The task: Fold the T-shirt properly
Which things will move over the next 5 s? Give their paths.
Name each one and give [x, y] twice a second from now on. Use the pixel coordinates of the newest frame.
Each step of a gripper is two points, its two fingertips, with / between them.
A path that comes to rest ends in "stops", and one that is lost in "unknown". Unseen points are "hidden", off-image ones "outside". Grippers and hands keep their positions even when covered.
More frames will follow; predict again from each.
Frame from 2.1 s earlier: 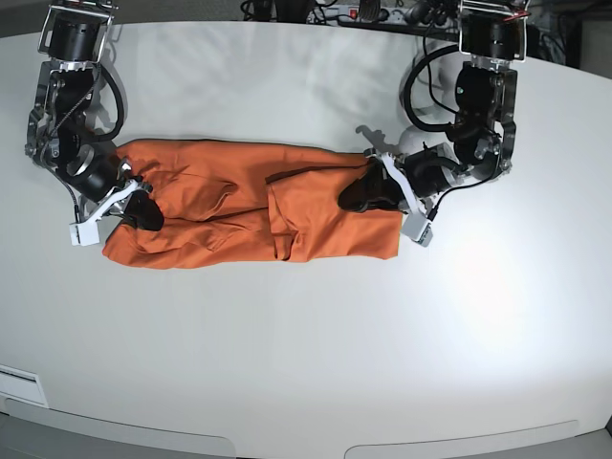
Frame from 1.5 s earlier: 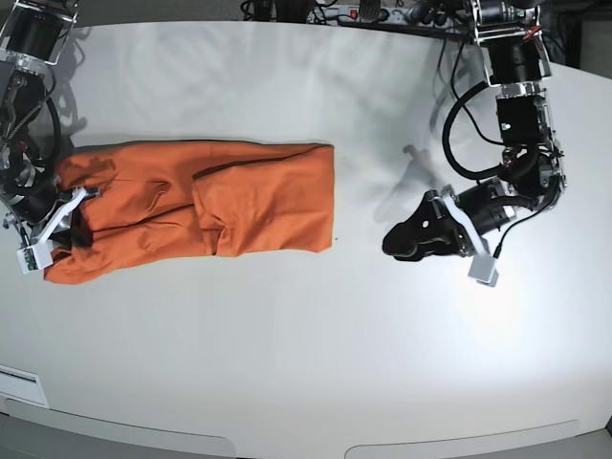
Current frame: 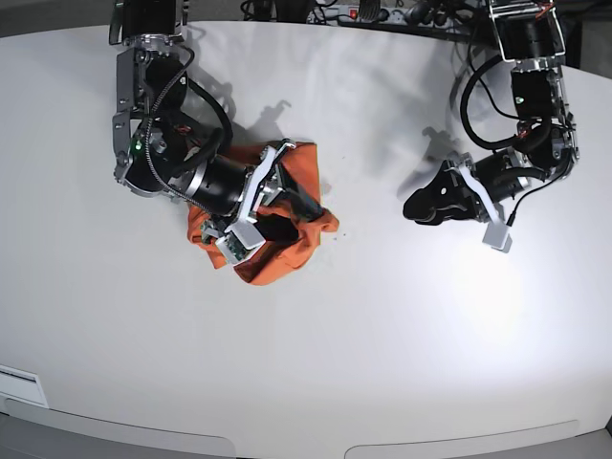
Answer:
orange T-shirt: [259, 208] [269, 208] [272, 208] [272, 208] [270, 209] [267, 211] stops
robot's right gripper: [324, 216]/[306, 235] [294, 213]/[263, 252] [289, 228]/[263, 253] [312, 228]/[307, 235] [300, 224]/[278, 247] [296, 230]/[283, 244] [276, 233]/[260, 249] [282, 262]/[280, 265] [329, 181]/[308, 209] [318, 208]/[314, 214] [309, 214]/[308, 215]

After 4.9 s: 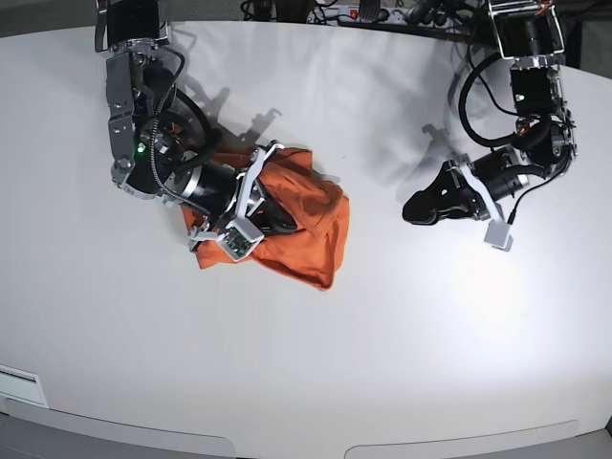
orange T-shirt: [263, 214] [268, 203] [268, 203] [268, 203] [271, 203] [275, 206] [275, 209] [277, 210] [277, 210] [268, 198] [264, 185]
robot's left gripper: [412, 220]/[408, 217] [413, 220]/[408, 217] [398, 208]/[398, 208] [308, 151]/[307, 151] [335, 157]/[335, 156] [357, 217]/[357, 217] [333, 257]/[333, 257] [314, 316]/[314, 316] [262, 260]/[262, 259] [306, 256]/[306, 256] [316, 294]/[316, 294]
robot's right gripper: [299, 229]/[297, 230] [358, 146]/[358, 148] [312, 250]/[311, 251] [236, 301]/[235, 302] [214, 277]/[213, 277] [218, 215]/[217, 216] [206, 147]/[205, 148] [209, 194]/[207, 196] [229, 181]/[228, 182] [227, 144]/[225, 145] [236, 155]/[235, 156]

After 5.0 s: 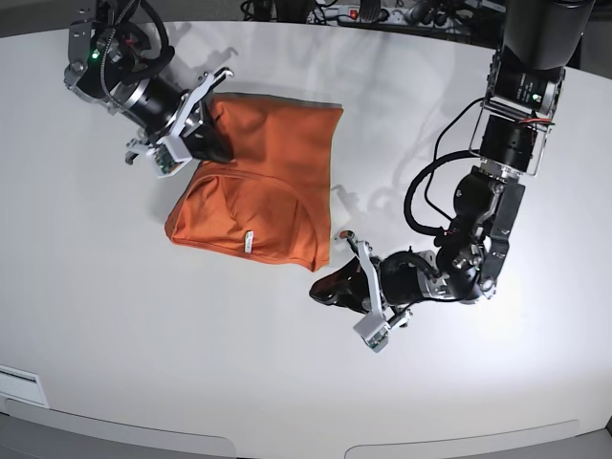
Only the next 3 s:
robot's left gripper: [316, 294]/[316, 294] [387, 250]/[387, 250] [416, 105]/[415, 104] outside outside outside [396, 7]/[396, 7]
robot's right gripper: [236, 155]/[235, 156] [189, 176]/[187, 177] [102, 90]/[100, 90] [97, 8]/[95, 9] outside outside [198, 2]/[197, 3]

